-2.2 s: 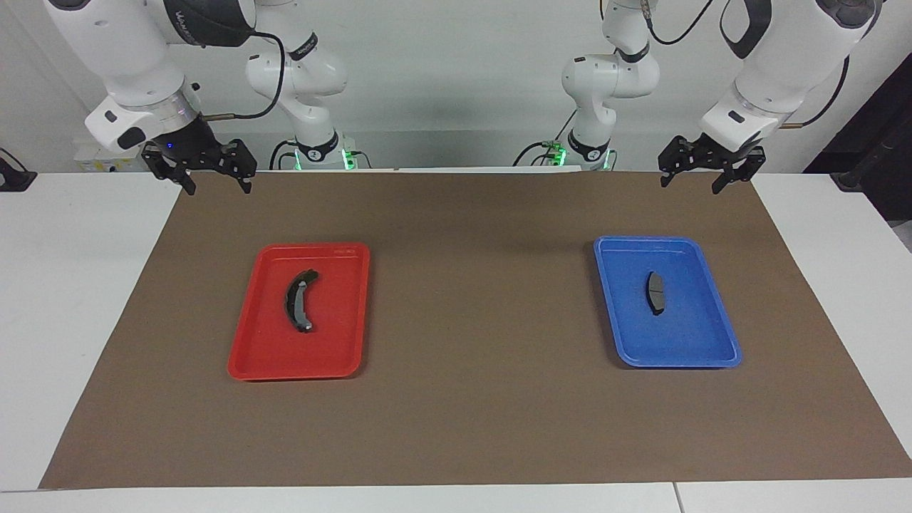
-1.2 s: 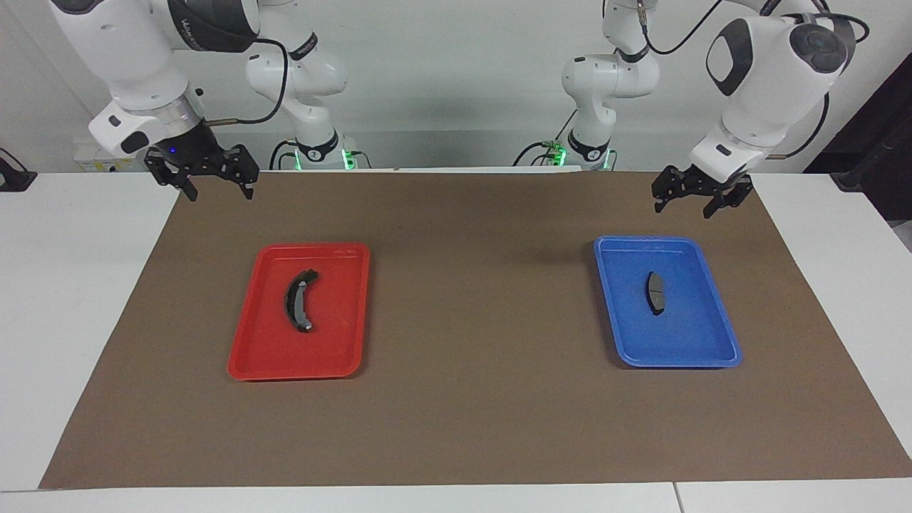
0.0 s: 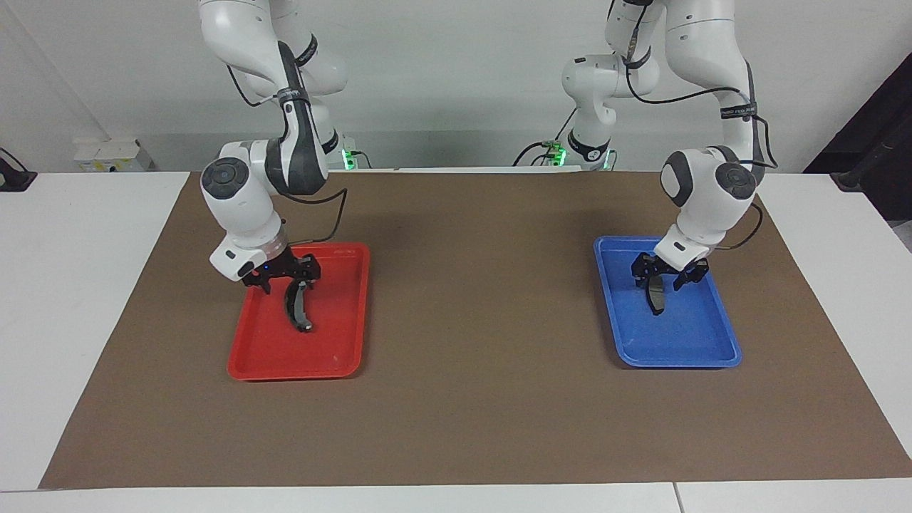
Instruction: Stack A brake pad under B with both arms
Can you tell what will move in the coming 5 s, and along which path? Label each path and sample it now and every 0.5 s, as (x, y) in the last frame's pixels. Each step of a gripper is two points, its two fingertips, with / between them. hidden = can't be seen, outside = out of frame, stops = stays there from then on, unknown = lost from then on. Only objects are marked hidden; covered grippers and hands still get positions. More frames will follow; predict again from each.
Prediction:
curved dark brake shoe: (299, 301) (299, 301) (299, 301) (299, 301) (299, 301) (296, 302) (290, 298) (289, 294) (289, 294) (301, 291) (328, 285)
small flat grey brake pad: (656, 292) (656, 292) (660, 294) (667, 292) (601, 281) (523, 271) (470, 279) (452, 290) stops
robot's left gripper: (641, 285)/(676, 288) (638, 289)/(669, 291) (647, 290)/(663, 291) (659, 285)/(675, 286) (594, 277)/(611, 276) (509, 260)/(526, 260) (457, 276)/(473, 275) (441, 290)/(457, 289) (442, 295)/(465, 292) (453, 288)/(492, 280) (547, 229)/(593, 226)
robot's right gripper: (270, 292)/(310, 287) (278, 297)/(311, 293) (281, 299)/(311, 295) (282, 299)/(308, 296) (285, 299)/(306, 296) (286, 300)/(303, 298) (276, 294)/(295, 292) (275, 290)/(294, 288) (276, 289)/(295, 287) (273, 286)/(292, 283) (315, 280)/(334, 277)

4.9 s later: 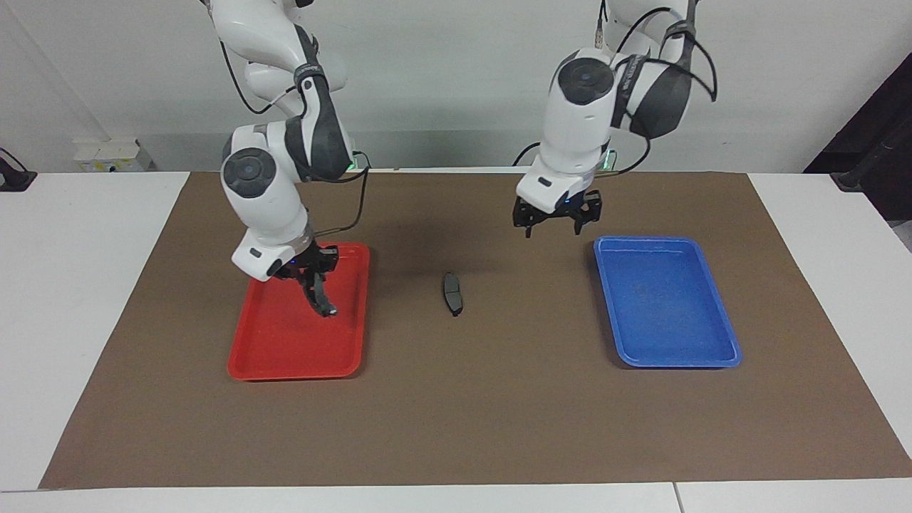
curved dark brake shoe: (316, 286) (422, 272) (452, 283) (452, 287) stops
robot's left gripper: (533, 235)/(579, 231) (661, 199)/(710, 199) (664, 206)/(710, 209) (664, 211)/(709, 214) (666, 218)/(712, 223) (669, 203)/(718, 209) (679, 184)/(729, 189) stops
robot's right gripper: (304, 282)/(323, 278) (408, 269)/(426, 266) (437, 283)/(453, 280) (438, 284)/(454, 282) (436, 288)/(452, 286) (436, 290)/(452, 288) (436, 289)/(452, 287) (432, 289)/(457, 286) (391, 277)/(432, 275) (268, 235)/(314, 236) (210, 195)/(260, 196)

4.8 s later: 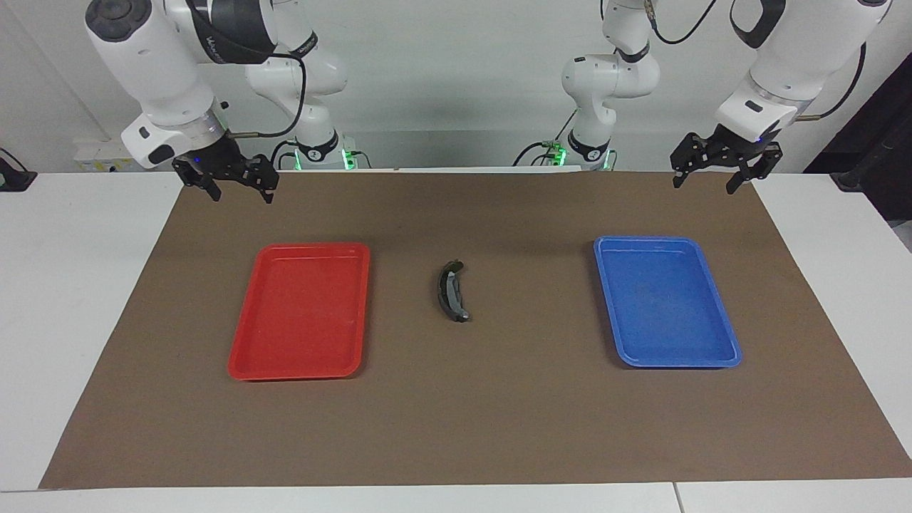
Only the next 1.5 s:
robot's right gripper: (221, 199)/(269, 201) (202, 191)/(253, 193) (189, 197)/(240, 200) (183, 192)/(234, 196)

